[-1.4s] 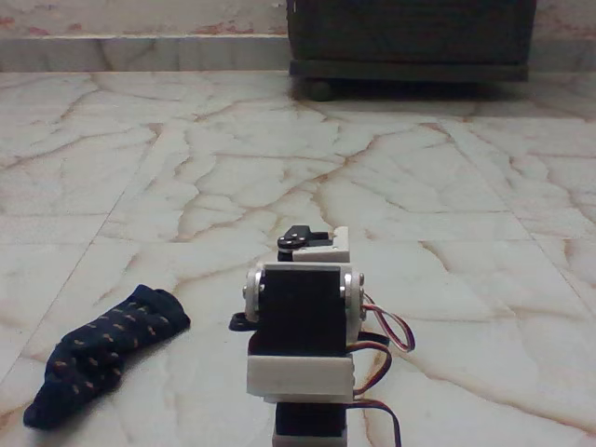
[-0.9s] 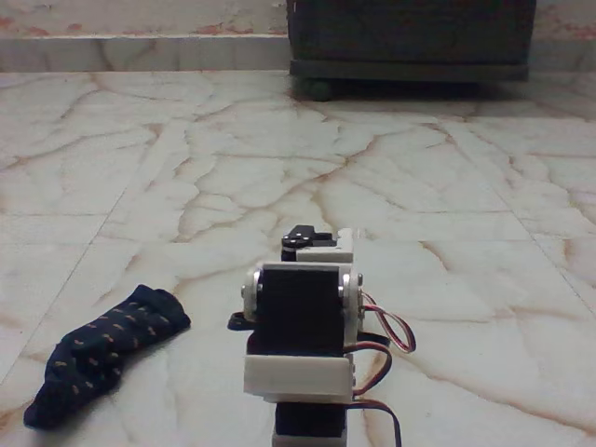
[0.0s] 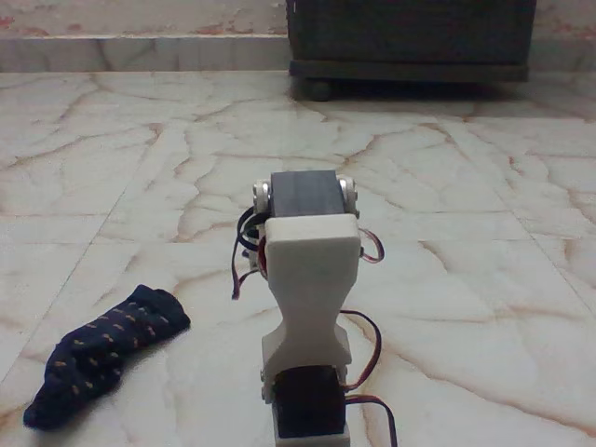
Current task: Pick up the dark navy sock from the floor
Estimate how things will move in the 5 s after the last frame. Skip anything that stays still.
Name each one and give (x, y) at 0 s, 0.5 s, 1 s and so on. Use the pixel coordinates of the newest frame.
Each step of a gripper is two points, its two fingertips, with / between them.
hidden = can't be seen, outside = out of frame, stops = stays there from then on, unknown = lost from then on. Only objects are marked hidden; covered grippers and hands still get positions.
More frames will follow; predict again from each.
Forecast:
dark navy patterned sock: (102, 355) (102, 355) (102, 355) (102, 355) (99, 356) (108, 362) (190, 349) (282, 328) (335, 301) (354, 260) (355, 238)
gripper: (291, 268)/(291, 268) (232, 323)/(232, 323) (167, 339)/(162, 331) (129, 377)/(116, 368) (123, 410)/(112, 401) (131, 408)/(131, 408) (205, 339)/(205, 339) (292, 314)/(292, 314) (329, 305)/(329, 305) (346, 265)/(346, 265) (346, 221)/(346, 221)

